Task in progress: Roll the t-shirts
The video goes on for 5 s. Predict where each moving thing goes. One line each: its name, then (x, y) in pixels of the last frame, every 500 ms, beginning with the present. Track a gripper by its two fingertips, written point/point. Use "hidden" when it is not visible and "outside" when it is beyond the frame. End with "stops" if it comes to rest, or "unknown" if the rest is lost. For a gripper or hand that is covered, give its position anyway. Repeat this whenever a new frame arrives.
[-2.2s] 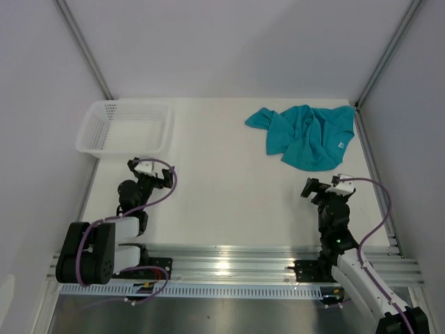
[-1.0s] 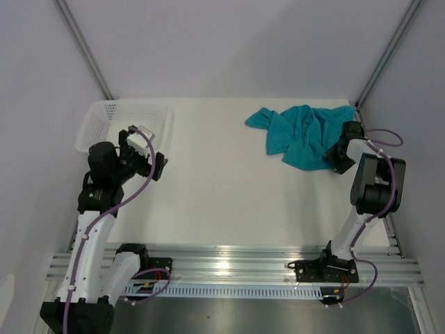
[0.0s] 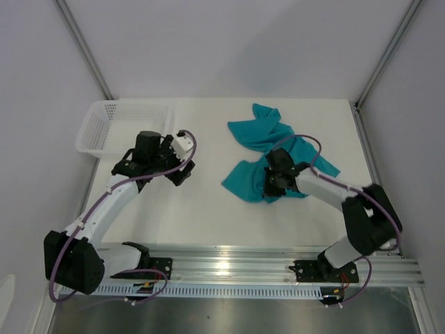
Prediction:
teal t-shirt: (275, 159) (279, 161) (283, 162) (287, 164) (281, 164) (271, 163) (263, 165) (261, 167) (261, 167) (258, 168) (253, 171)
robot's left gripper: (177, 157)/(190, 174) (215, 128)/(219, 148) (236, 118)/(234, 137) (250, 118)/(248, 134) (245, 134)/(238, 147) (229, 145)/(221, 157) (212, 171)/(207, 186) (184, 176)/(181, 193) (184, 172)/(181, 186) (178, 175)/(178, 175) (174, 190)/(174, 190)
robot's right gripper: (265, 195)/(265, 195) (313, 193)/(313, 193) (314, 193)/(314, 193) (315, 190)/(315, 190) (312, 185)/(312, 185) (314, 184)/(314, 184) (317, 186)/(317, 186) (314, 184)/(314, 184) (314, 185)/(314, 185) (312, 185)/(312, 185) (299, 188)/(311, 195)

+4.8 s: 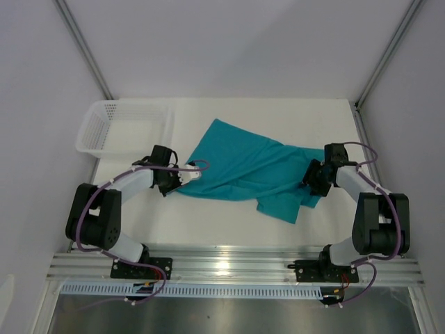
teal t-shirt: (253, 170) (253, 171) (253, 171) (253, 171) (253, 171) (254, 170) (255, 167) (255, 168) (247, 177) (254, 158) (252, 89)
robot's left gripper: (174, 190)/(174, 190) (175, 189)/(175, 189) (175, 189)/(175, 189) (175, 185)/(175, 185) (176, 186)/(176, 186) (176, 186)/(176, 186) (175, 185)/(175, 185) (159, 159)/(159, 159) (137, 147)/(137, 147) (147, 109)/(147, 109) (157, 44)/(157, 44)
robot's right gripper: (300, 186)/(310, 193) (298, 190)/(310, 197) (305, 179)/(318, 189) (320, 157)/(336, 168) (299, 204)/(310, 213) (293, 201)/(302, 209) (301, 204)/(301, 204) (326, 162)/(326, 162) (341, 145)/(341, 145) (345, 111)/(345, 111) (335, 38)/(335, 38)

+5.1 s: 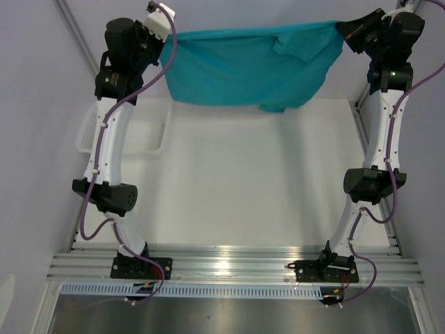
teal t-shirt: (251, 67) (255, 99) (248, 146) (245, 160) (245, 162) (245, 162) (245, 162) (245, 162) (244, 166) stops
robot's left gripper: (156, 38)/(156, 38) (173, 108)/(173, 108) (170, 169)/(170, 169) (168, 189)/(168, 189) (170, 191)/(170, 191) (172, 193)/(172, 193) (172, 191)/(172, 191) (172, 191)/(172, 191) (170, 190)/(170, 190) (166, 205)/(166, 205) (166, 201)/(166, 201)
robot's right gripper: (339, 26)/(339, 26) (318, 112)/(318, 112) (310, 170)/(310, 170) (307, 192)/(307, 192) (305, 179)/(312, 185) (316, 174)/(325, 180) (297, 202)/(305, 207) (298, 205)/(302, 207) (301, 209)/(301, 209) (297, 227)/(297, 227) (305, 207)/(305, 207)

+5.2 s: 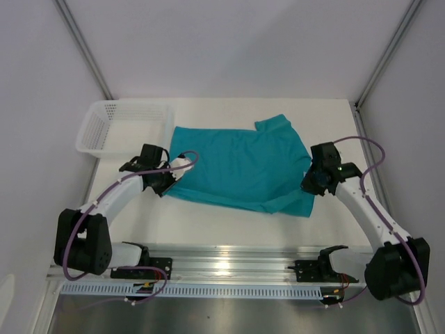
robot's left gripper: (169, 189)/(169, 189) (170, 182)/(170, 182) (166, 173)/(171, 179) (165, 169)/(170, 176) (169, 167)/(173, 175) (174, 174)/(174, 174) (171, 171)/(171, 171) (164, 164)/(171, 171) (158, 176)/(167, 184) (160, 182)/(169, 189) (169, 181)/(169, 181)
robot's right gripper: (304, 189)/(304, 189) (299, 165)/(299, 165) (298, 163)/(298, 163) (297, 162)/(297, 162) (297, 162)/(297, 162) (299, 161)/(299, 161) (298, 152)/(298, 152) (292, 152)/(298, 154) (304, 163)/(315, 168) (302, 184)/(312, 188) (309, 188)/(310, 188)

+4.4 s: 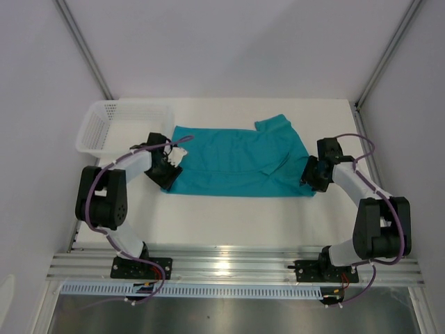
teal t-shirt: (241, 161) (242, 160) (240, 161) (239, 161) (239, 161) (239, 161) (238, 161) (238, 161) (238, 161) (237, 175) (237, 187)
robot's left gripper: (160, 182)/(169, 189) (168, 181)/(169, 181) (167, 182)/(167, 182) (166, 182)/(166, 182) (165, 182)/(165, 182) (163, 182)/(163, 182) (162, 182)/(162, 182) (162, 182)/(162, 182) (162, 182)/(162, 182) (159, 203)/(159, 203) (155, 212)/(160, 217)
robot's right gripper: (302, 184)/(312, 189) (308, 188)/(311, 189) (312, 187)/(312, 187) (304, 180)/(313, 184) (301, 188)/(303, 189) (306, 185)/(306, 185) (304, 184)/(315, 190) (301, 193)/(312, 200) (304, 197)/(304, 197) (306, 207)/(306, 207) (305, 214)/(317, 225)

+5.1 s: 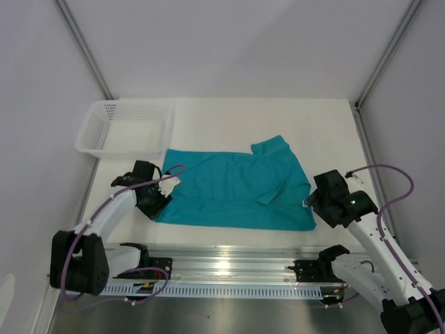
robot's left gripper: (150, 209)/(157, 217) (162, 195)/(165, 198) (160, 201)/(164, 204) (160, 201)/(164, 204) (159, 201)/(163, 205) (159, 195)/(164, 200) (219, 168)/(223, 178) (257, 165)/(259, 176) (256, 180)/(260, 190) (254, 193)/(254, 195) (252, 190)/(254, 196)
robot's right gripper: (311, 204)/(324, 217) (286, 199)/(286, 199) (275, 200)/(275, 200) (267, 189)/(267, 189) (279, 197)/(279, 197) (296, 201)/(299, 202) (301, 208)/(301, 208) (302, 206)/(305, 208) (306, 213)/(311, 217) (306, 221)/(310, 225) (310, 218)/(314, 222)

